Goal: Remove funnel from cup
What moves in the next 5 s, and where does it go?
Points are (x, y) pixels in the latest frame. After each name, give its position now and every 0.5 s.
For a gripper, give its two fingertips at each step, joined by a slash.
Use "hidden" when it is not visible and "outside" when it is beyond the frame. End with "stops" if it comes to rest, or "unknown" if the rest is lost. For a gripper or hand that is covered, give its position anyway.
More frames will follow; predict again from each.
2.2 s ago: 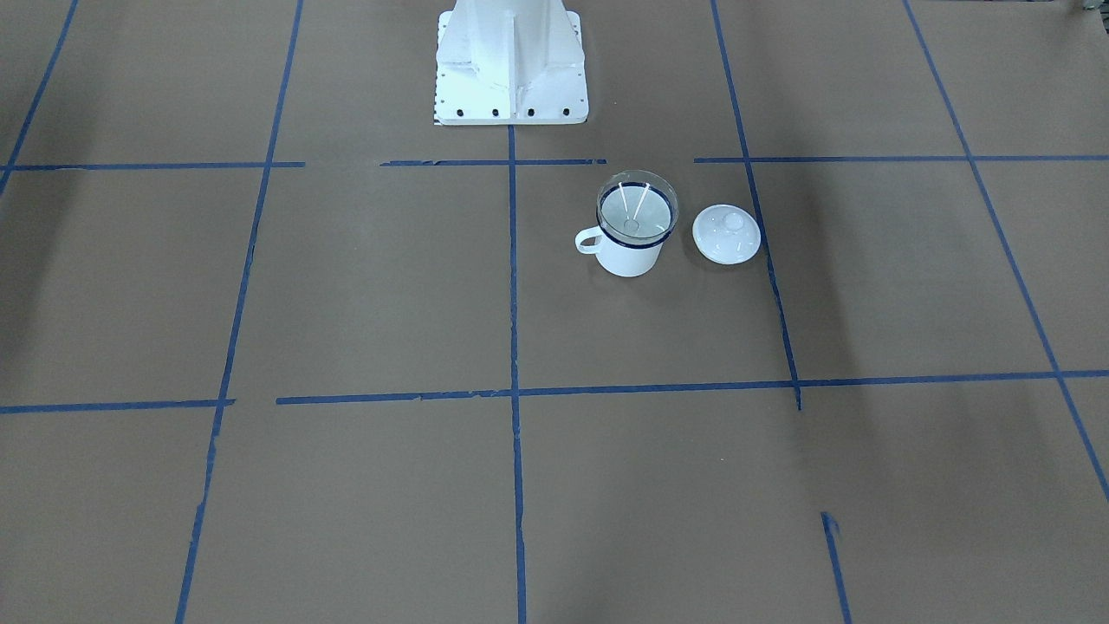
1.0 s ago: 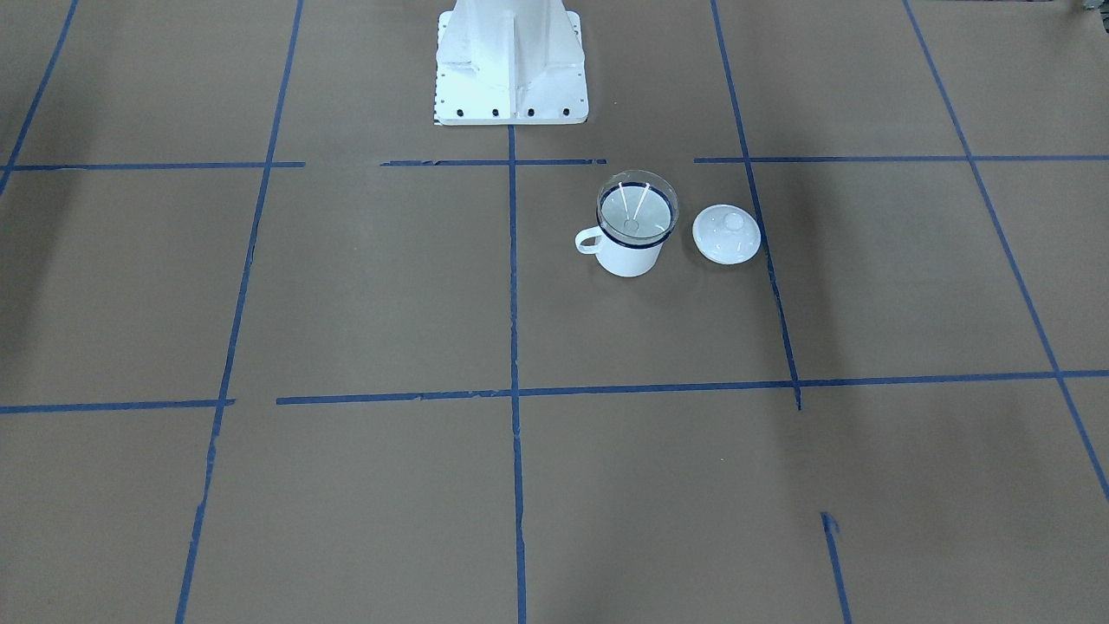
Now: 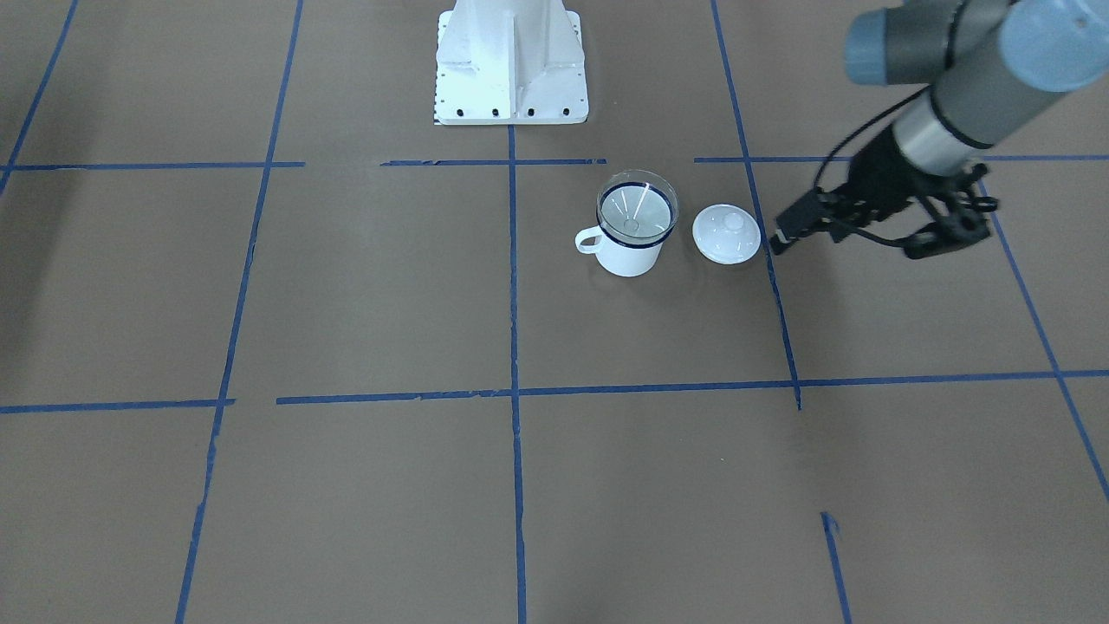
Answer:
clear plastic funnel: (636, 211) (636, 211) (636, 211) (636, 211) (636, 211) (638, 211) (640, 210) (643, 199) (666, 198) (688, 239) (708, 311)
robot's left gripper: (789, 231)/(733, 244) (679, 188)/(620, 206) (649, 199)/(591, 216) (643, 215)/(593, 230) (631, 217)/(588, 229) (621, 220)/(591, 229) (607, 224)/(605, 225) (608, 208)/(606, 208) (616, 195)/(614, 196) (665, 263)/(663, 264) (705, 385)/(704, 386)

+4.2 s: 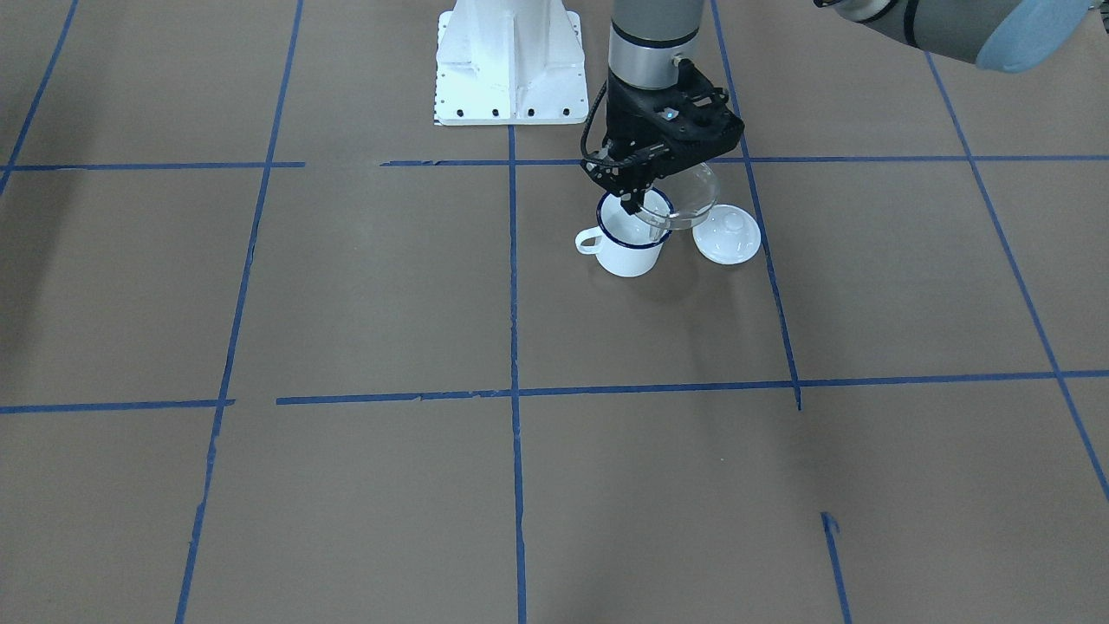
clear plastic funnel: (676, 198) (696, 269) (716, 340) (736, 412) (733, 428) (726, 440) (719, 445) (711, 447) stops
robot's left gripper: (634, 214)/(632, 215) (687, 315)/(685, 316) (712, 415)/(711, 417) (725, 443)/(724, 444) (732, 469)/(730, 470) (716, 454)/(715, 455) (712, 446)/(706, 451) (712, 389)/(685, 410) (729, 301)/(694, 328) (753, 253)/(709, 282) (776, 219)/(728, 242)

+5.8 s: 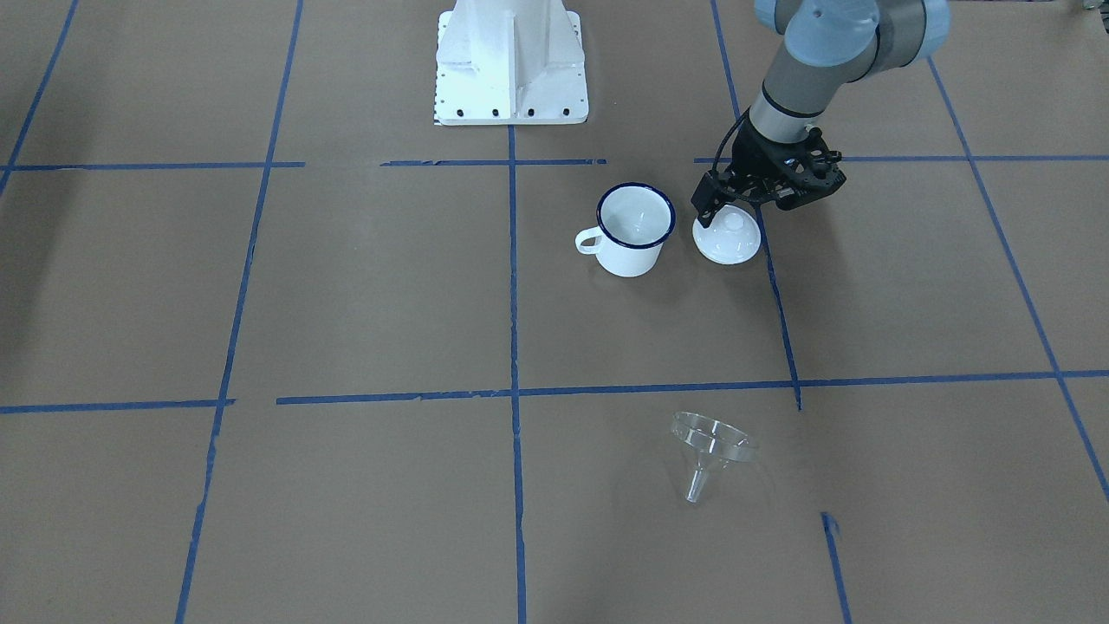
white round lid: (726, 234) (726, 234) (726, 234) (726, 234) (704, 225) (680, 215) (656, 205) (645, 203) (638, 203) stops
robot's left gripper: (750, 208)/(704, 225) (743, 209)/(700, 226) (748, 213)/(709, 229) (743, 219)/(718, 229) (742, 216)/(724, 223) (721, 190)/(701, 199) (667, 187)/(648, 198) (652, 184)/(632, 195) (650, 186)/(630, 197) stops

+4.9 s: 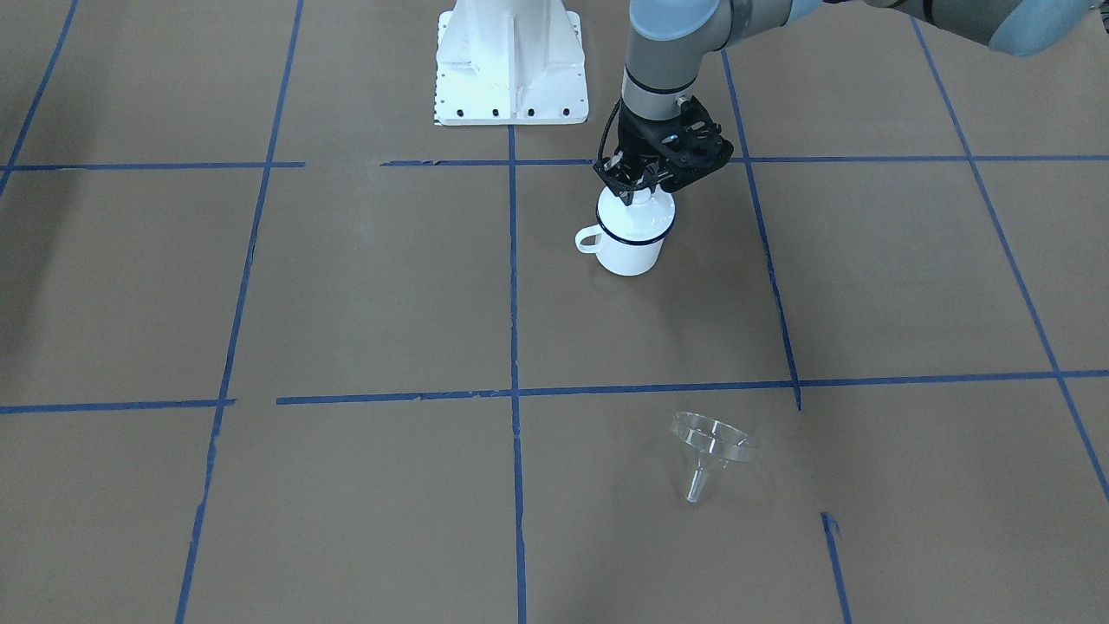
robot's left gripper: (647, 194)/(628, 204) (648, 195)/(629, 205) (652, 194)/(627, 206) (670, 183)/(618, 208) (798, 232)/(734, 251) (1094, 286)/(1011, 292) outside outside outside outside outside

